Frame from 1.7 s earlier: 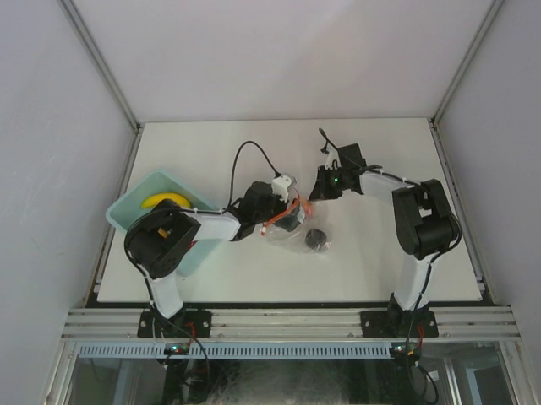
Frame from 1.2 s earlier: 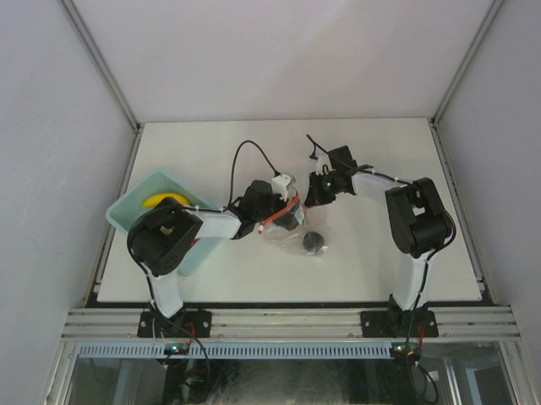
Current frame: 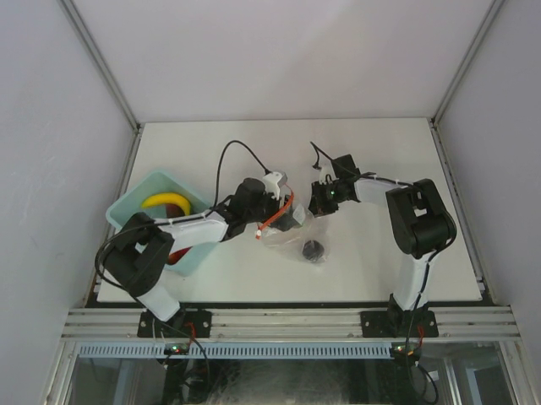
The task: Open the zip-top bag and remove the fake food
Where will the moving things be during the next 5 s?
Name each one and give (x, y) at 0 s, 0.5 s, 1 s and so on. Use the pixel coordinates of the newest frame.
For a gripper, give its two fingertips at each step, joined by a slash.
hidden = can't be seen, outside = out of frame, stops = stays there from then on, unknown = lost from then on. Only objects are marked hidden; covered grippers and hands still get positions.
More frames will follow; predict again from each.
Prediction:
fake peach: (291, 215) (271, 218) (253, 217) (232, 213) (207, 206) (178, 205) (161, 214) (158, 226) (160, 237) (161, 242) (161, 242)
robot's left gripper: (282, 214)/(298, 221) (260, 220)/(279, 225) (242, 218)/(262, 222) (223, 210)/(244, 213) (191, 207)/(213, 204) (165, 206)/(185, 195) (149, 227)/(167, 211) (140, 232)/(161, 212) (138, 228)/(160, 206) (168, 204)/(189, 190) (213, 203)/(231, 201)
robot's right gripper: (306, 216)/(308, 216) (310, 218)/(311, 218) (312, 221)/(314, 220) (313, 219)/(314, 219) (313, 219)/(314, 218) (313, 218)/(315, 218) (314, 218)/(315, 218) (314, 218)/(315, 218) (314, 218)/(315, 218) (314, 218)/(316, 217) (316, 208)/(318, 207)

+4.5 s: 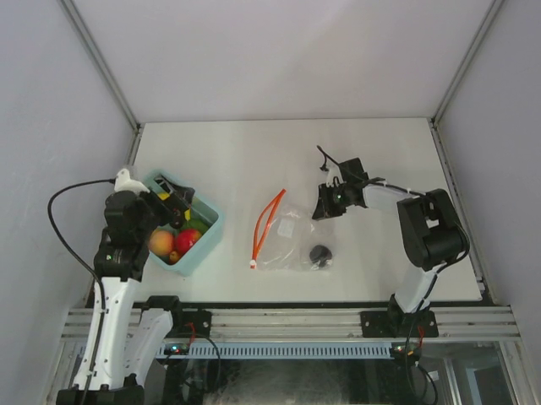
clear zip-top bag with orange zipper: (293, 236) (292, 236) (292, 236) (293, 236) (294, 236) (303, 239) (306, 243) (306, 246) (307, 248) (307, 252) (305, 256)
robot's left gripper: (170, 203)/(191, 190) (215, 203)/(232, 202) (233, 212)/(245, 213) (245, 216)/(248, 217) (264, 230)/(266, 231) (279, 234)/(282, 236) (286, 246)/(289, 249) (294, 252)/(297, 256) (293, 254)/(294, 256) (300, 257)/(301, 262) (300, 251)/(304, 268)
robot's right gripper: (314, 217)/(316, 217) (316, 207)/(318, 207) (320, 207)/(322, 206) (321, 220)/(325, 218) (324, 239)/(329, 239) (330, 249)/(338, 251) (336, 253)/(343, 257) (326, 245)/(332, 247) (334, 244)/(340, 246) (337, 251)/(342, 253) (329, 255)/(333, 257)

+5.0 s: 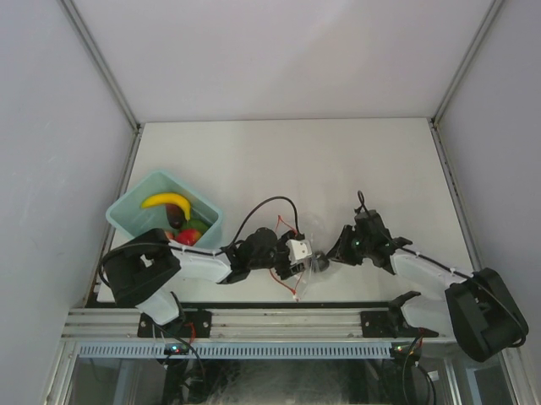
clear zip-top bag with orange zipper: (304, 256) (302, 257) (301, 258) (300, 255) (300, 252) (303, 251) (307, 244) stops
dark round fake fruit: (319, 262) (314, 262) (314, 263) (316, 260) (315, 257) (321, 252) (325, 241) (320, 243) (319, 244) (313, 245) (306, 249)
robot's left gripper: (301, 248)/(306, 267) (302, 245)/(309, 270) (309, 249)/(315, 275) (300, 245)/(309, 269) (302, 248)/(306, 256) (302, 250)/(305, 259) (305, 249)/(308, 258) (305, 241)/(310, 252) (305, 241)/(310, 251) (304, 234)/(313, 254) (305, 234)/(314, 254)
robot's right gripper: (326, 256)/(330, 258) (316, 252)/(320, 254) (307, 253)/(309, 253) (319, 235)/(322, 236) (324, 256)/(325, 257) (333, 253)/(333, 253) (339, 241)/(339, 241) (332, 246)/(333, 246) (334, 228)/(341, 229) (323, 235)/(325, 235) (313, 241)/(314, 241)

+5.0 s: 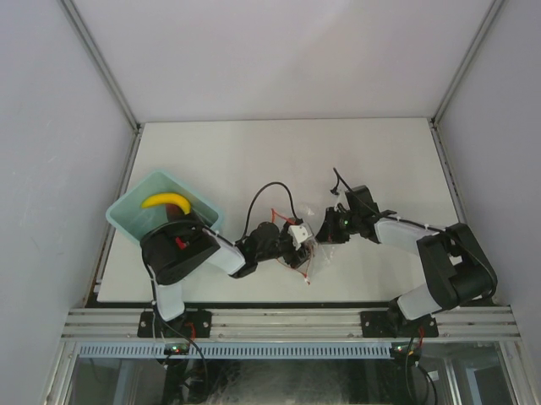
clear zip-top bag with orange zipper: (305, 241) (303, 240) (301, 240) (289, 239) (294, 236) (303, 229) (302, 233) stops
dark round fake fruit: (305, 249) (294, 246) (279, 249) (272, 236) (273, 231) (270, 233) (230, 219) (180, 205) (161, 212) (160, 215) (159, 218)
robot's left gripper: (305, 235)/(314, 253) (298, 233)/(307, 247) (280, 242)/(290, 253) (271, 231)/(283, 237) (275, 228)/(286, 229) (274, 235)/(286, 238) (231, 220)/(247, 223) (173, 204)/(188, 196) (149, 223)/(166, 203) (144, 222)/(162, 199) (176, 185)/(195, 176)
robot's right gripper: (313, 241)/(314, 241) (319, 242)/(320, 243) (320, 242)/(321, 242) (320, 241)/(321, 241) (320, 221)/(322, 221) (318, 223)/(327, 213) (316, 229)/(325, 217) (317, 230)/(326, 217) (317, 230)/(326, 217) (318, 232)/(327, 219) (310, 222)/(327, 199)

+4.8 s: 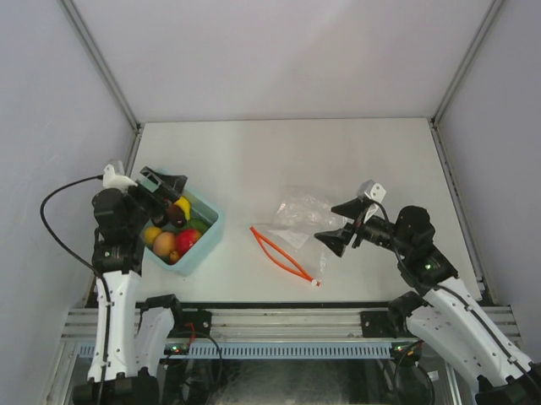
robot's left gripper: (165, 192)/(183, 177) (167, 178)/(193, 177) (153, 177)/(183, 178) (151, 179)/(181, 180) stops
robot's right gripper: (314, 233)/(329, 210) (312, 169)/(339, 155) (315, 137)/(351, 127) (316, 140)/(355, 132) (321, 139)/(360, 133) stops

